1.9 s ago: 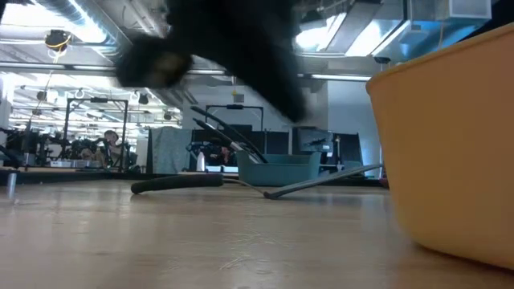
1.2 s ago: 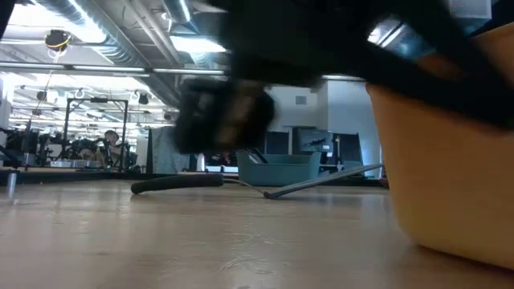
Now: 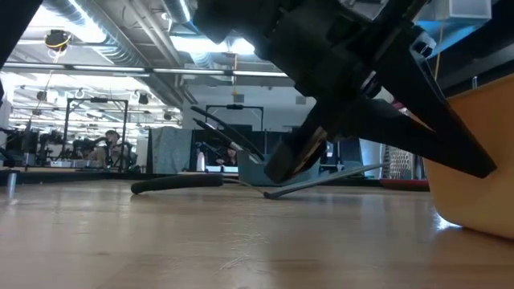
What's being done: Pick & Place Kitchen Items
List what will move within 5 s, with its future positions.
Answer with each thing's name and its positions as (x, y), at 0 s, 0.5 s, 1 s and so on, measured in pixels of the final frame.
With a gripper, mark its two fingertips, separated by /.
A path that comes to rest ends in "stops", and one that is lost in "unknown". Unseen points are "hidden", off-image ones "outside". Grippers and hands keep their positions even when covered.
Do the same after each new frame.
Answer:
orange plastic bin: (490, 159) (488, 159) (488, 159) (488, 159) (488, 159) (488, 159) (481, 157) (476, 157) stops
robot's left gripper: (474, 162)/(475, 161) (398, 145)/(399, 144) (335, 45)/(335, 45) (284, 32)/(284, 32) outside outside outside outside outside (174, 20)/(174, 19) (138, 30)/(138, 30)
robot's right gripper: outside outside outside outside outside outside outside outside outside outside (291, 1)/(291, 1)

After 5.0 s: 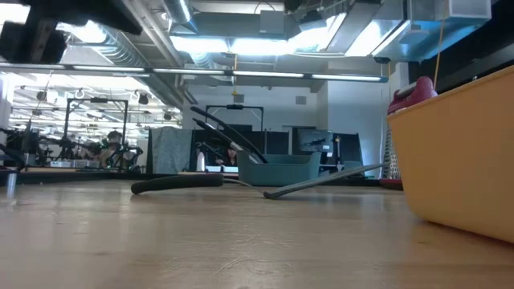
robot's left gripper: (138, 30)/(138, 30) (140, 47)/(140, 46) (147, 76)/(147, 76) (163, 81)/(163, 81) (176, 99)/(176, 98) (167, 106)/(167, 104) (146, 127)/(152, 116) (155, 109)/(164, 87) (150, 118)/(159, 100) (133, 135)/(145, 117) (127, 150)/(140, 133)
robot's right gripper: (291, 1)/(291, 1) (253, 39)/(253, 39) (255, 99)/(255, 99) (326, 117)/(326, 117) (344, 144)/(344, 144) (364, 172)/(364, 172) (377, 194)/(377, 194) (368, 158)/(368, 158) (347, 144)/(347, 144) (351, 190)/(351, 190) (351, 198)/(351, 198)

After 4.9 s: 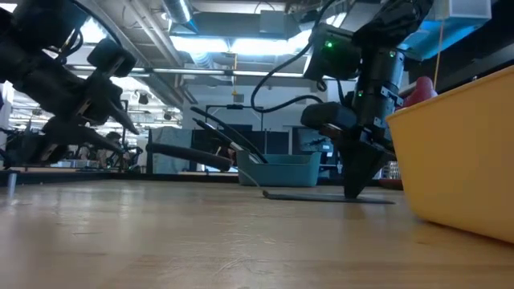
black-handled slotted spatula: (260, 177) (259, 177) (259, 177) (260, 175) (261, 173) (264, 170) (265, 149) (260, 103) (251, 104) (252, 124) (250, 138)
robot's left gripper: (121, 152)/(134, 136) (140, 147)/(151, 132) (150, 151)/(161, 136) (169, 154)/(178, 137) (188, 153)/(197, 135) (205, 156)/(213, 140) (213, 125)/(216, 118) (214, 93)/(216, 85) (220, 84)/(222, 79) (216, 105)/(218, 101) (227, 114)/(229, 110)
robot's right gripper: (351, 198)/(351, 198) (349, 198)/(349, 198) (348, 198)/(348, 198) (348, 198)/(348, 198) (348, 198)/(348, 198) (350, 199)/(350, 199) (331, 163)/(334, 164) outside/(288, 8) outside outside outside

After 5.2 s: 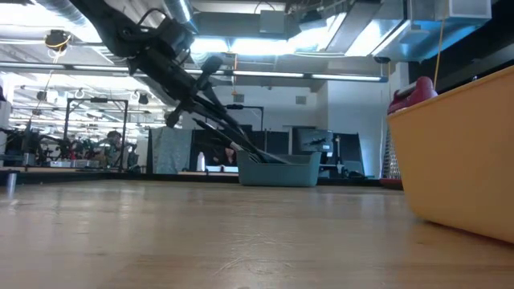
robot's left gripper: (223, 117)/(226, 113) (223, 119)/(226, 115) (227, 129)/(232, 124) (225, 129)/(234, 117) (213, 139)/(227, 122) (198, 139)/(213, 125) (185, 119)/(198, 105) (192, 71)/(200, 50) (203, 42)/(206, 15) (207, 5)/outside outside

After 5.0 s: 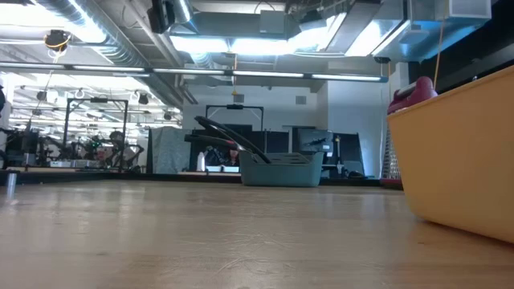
robot's left gripper: outside outside outside outside outside (254, 19)/(254, 19) (253, 26)/(253, 26) (250, 15)/(250, 15) (197, 4)/(197, 3) (148, 17)/(148, 16) (136, 21)/(136, 20)
robot's right gripper: outside outside outside outside outside (379, 26)/(379, 27) (388, 57)/(388, 57) (391, 68)/(391, 68) (392, 90)/(392, 90) stops

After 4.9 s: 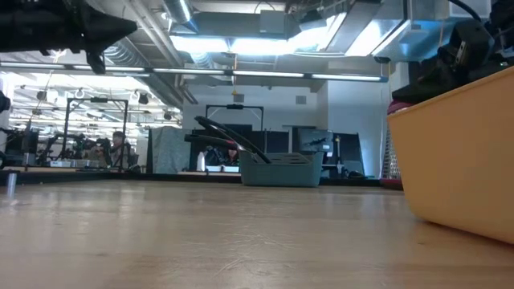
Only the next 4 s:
robot's left gripper: (138, 27)/(138, 27) (139, 45)/(139, 45) (141, 75)/(141, 74) stops

